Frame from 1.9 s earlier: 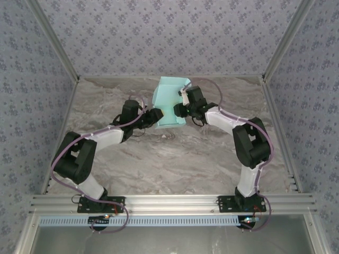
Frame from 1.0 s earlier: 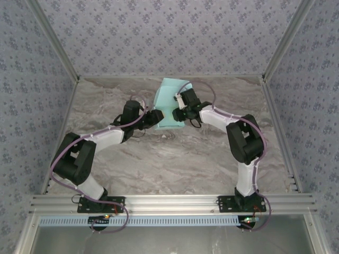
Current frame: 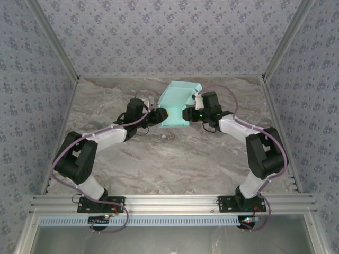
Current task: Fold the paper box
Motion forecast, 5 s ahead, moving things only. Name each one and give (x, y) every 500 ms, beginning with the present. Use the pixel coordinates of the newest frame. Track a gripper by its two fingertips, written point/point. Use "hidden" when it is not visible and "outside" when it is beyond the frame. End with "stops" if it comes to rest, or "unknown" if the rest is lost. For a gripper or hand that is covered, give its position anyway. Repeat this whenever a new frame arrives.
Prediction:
teal paper box: (176, 104) (177, 105) (175, 105) (176, 105) (178, 106) (180, 106) (179, 105) (178, 105) (180, 109) (183, 113) (182, 113)
robot's left gripper: (164, 116)/(168, 114) (164, 116)/(168, 113) (162, 116)/(167, 114) (162, 116)/(166, 114) (163, 110)/(166, 108) (169, 108)/(171, 107) (168, 106)/(170, 105) (168, 105)/(170, 104) (169, 107)/(170, 106) (173, 110)/(174, 110) (174, 111)/(176, 112)
robot's right gripper: (184, 113)/(190, 113) (185, 118)/(191, 116) (180, 121)/(183, 120) (180, 121)/(185, 120) (199, 118)/(206, 117) (197, 118)/(199, 118) (191, 119)/(192, 118) (189, 119)/(190, 118) (189, 121)/(189, 119) (191, 120)/(190, 118) (193, 124)/(191, 120)

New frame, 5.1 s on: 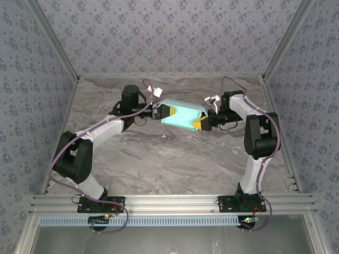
teal paper box: (182, 113) (170, 110) (157, 106) (154, 105) (154, 108) (154, 109) (153, 110) (155, 110) (157, 109) (159, 107) (161, 104)
robot's left gripper: (173, 111)/(175, 111) (165, 108)/(169, 109) (144, 104)/(148, 104) (138, 104)/(143, 104) (139, 107)/(143, 107) (139, 107)/(143, 107) (138, 108)/(142, 108) (139, 110)/(143, 110) (144, 111)/(148, 110) (149, 113)/(152, 112) (155, 111)/(158, 109)
robot's right gripper: (193, 124)/(190, 119) (190, 129)/(184, 114) (200, 114)/(197, 95) (198, 114)/(196, 94) (191, 113)/(187, 90) (189, 107)/(181, 88) (206, 88)/(202, 67) (217, 79)/(236, 69) (214, 92)/(232, 95) (191, 111)/(200, 111) (184, 107)/(188, 108)

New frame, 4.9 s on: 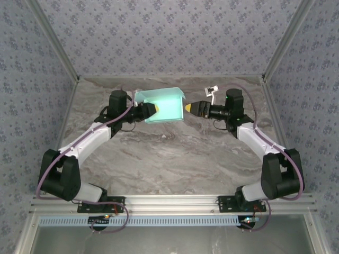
teal paper box: (162, 105) (161, 103) (161, 103) (161, 105) (163, 108) (167, 120) (166, 120) stops
robot's left gripper: (155, 111)/(157, 109) (157, 109)/(160, 108) (157, 109)/(160, 107) (155, 112)/(157, 110) (155, 116)/(158, 115) (154, 129)/(159, 126) (150, 129)/(161, 124) (137, 124)/(151, 120) (143, 119)/(153, 118) (146, 115)/(150, 115) (150, 116)/(153, 116)
robot's right gripper: (186, 107)/(190, 109) (182, 105)/(185, 106) (180, 103)/(182, 104) (177, 106)/(179, 107) (180, 111)/(187, 115) (185, 119)/(195, 119) (187, 119)/(198, 117) (180, 122)/(189, 118) (177, 113)/(184, 111) (177, 113)/(181, 112) (176, 117)/(180, 116)

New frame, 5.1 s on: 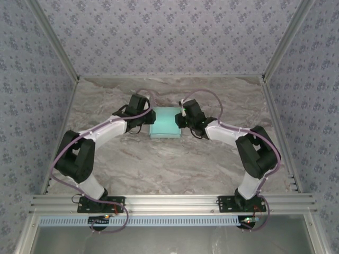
teal paper box: (165, 123) (168, 124) (168, 124) (167, 125) (167, 125) (169, 127) (171, 127) (171, 125) (171, 124) (173, 121) (181, 119)
robot's left gripper: (151, 116)/(154, 116) (153, 128)/(156, 127) (151, 127)/(156, 127) (147, 125)/(157, 124) (133, 113)/(148, 111) (142, 124)/(153, 122) (147, 125)/(156, 125) (150, 124)/(156, 123) (150, 124)/(155, 123) (146, 123)/(157, 124) (167, 120)/(177, 136)
robot's right gripper: (177, 117)/(180, 117) (178, 126)/(182, 125) (180, 129)/(191, 126) (185, 104)/(197, 106) (177, 109)/(190, 109) (179, 121)/(190, 119) (184, 118)/(196, 118) (181, 120)/(189, 126) (176, 122)/(182, 128) (176, 118)/(179, 124) (186, 117)/(188, 124)

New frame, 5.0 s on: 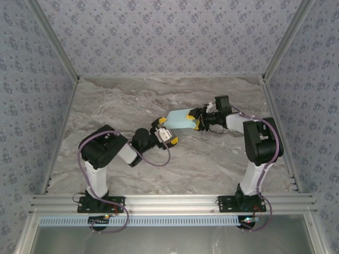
teal paper box: (181, 119) (183, 119) (183, 119) (183, 119) (177, 123) (167, 130) (159, 138) stops
robot's left gripper: (167, 121)/(177, 137) (172, 114)/(179, 127) (177, 114)/(183, 130) (179, 117)/(182, 126) (174, 117)/(176, 125) (166, 123)/(168, 131) (158, 131)/(160, 139) (161, 124)/(164, 140) (133, 116)/(150, 125) (136, 134)/(147, 137) (139, 131)/(146, 133)
robot's right gripper: (186, 117)/(188, 124) (186, 118)/(188, 126) (184, 119)/(187, 126) (183, 118)/(186, 127) (187, 113)/(191, 125) (196, 110)/(206, 113) (191, 114)/(201, 109) (187, 120)/(197, 115) (177, 132)/(185, 124) (175, 133)/(180, 128) (175, 129)/(178, 126)

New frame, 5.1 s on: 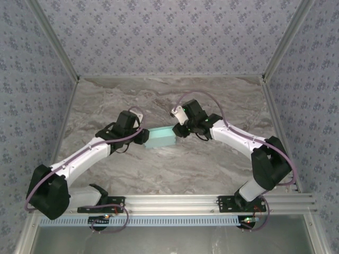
robot's left gripper: (139, 132)/(146, 134) (142, 133)/(147, 134) (143, 131)/(145, 131) (143, 130)/(145, 130) (144, 130)/(145, 130) (145, 129)/(146, 129) (146, 130)/(147, 130) (145, 130)/(146, 130) (145, 130)/(145, 130) (145, 130)/(145, 130) (148, 130)/(149, 130)
robot's right gripper: (175, 130)/(179, 126) (174, 127)/(176, 126) (175, 126)/(176, 125) (174, 127)/(176, 126) (172, 126)/(176, 125) (175, 127)/(177, 126) (177, 129)/(178, 128) (174, 130)/(177, 130) (173, 130)/(177, 130) (174, 130)/(176, 130) (174, 133)/(181, 133)

